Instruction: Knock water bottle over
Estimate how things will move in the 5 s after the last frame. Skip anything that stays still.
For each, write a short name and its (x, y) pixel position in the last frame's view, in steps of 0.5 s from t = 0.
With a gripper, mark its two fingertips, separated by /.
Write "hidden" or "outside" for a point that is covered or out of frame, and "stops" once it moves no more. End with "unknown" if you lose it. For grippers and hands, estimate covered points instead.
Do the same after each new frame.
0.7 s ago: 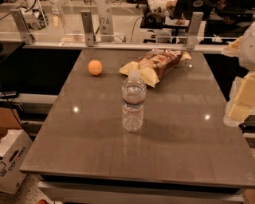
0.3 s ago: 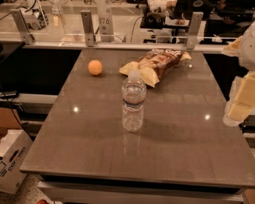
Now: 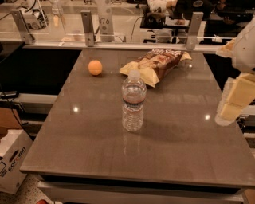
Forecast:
clear plastic water bottle: (133, 102) (133, 102) (133, 102) (133, 102) (133, 102) (133, 102) (133, 102) (133, 102) (134, 99) (137, 97) (145, 99)
robot gripper: (221, 121)/(218, 53) (198, 120)/(198, 57) (178, 120)/(180, 62) (161, 119)/(164, 67) (151, 119)/(153, 68) (144, 120)/(145, 68) (137, 121)/(138, 68) (129, 110)/(135, 76) (126, 102)/(134, 77) (129, 99)/(135, 76) (136, 103)/(141, 81)

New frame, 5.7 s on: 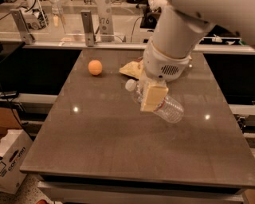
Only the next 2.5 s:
clear plastic water bottle: (156, 102) (154, 107) (152, 111) (150, 113) (149, 114) (151, 117)
robot gripper: (146, 109)/(148, 88) (147, 118)/(147, 96) (146, 126)/(145, 104) (145, 129)/(143, 107) (143, 131)/(141, 109) (151, 141)/(141, 103)

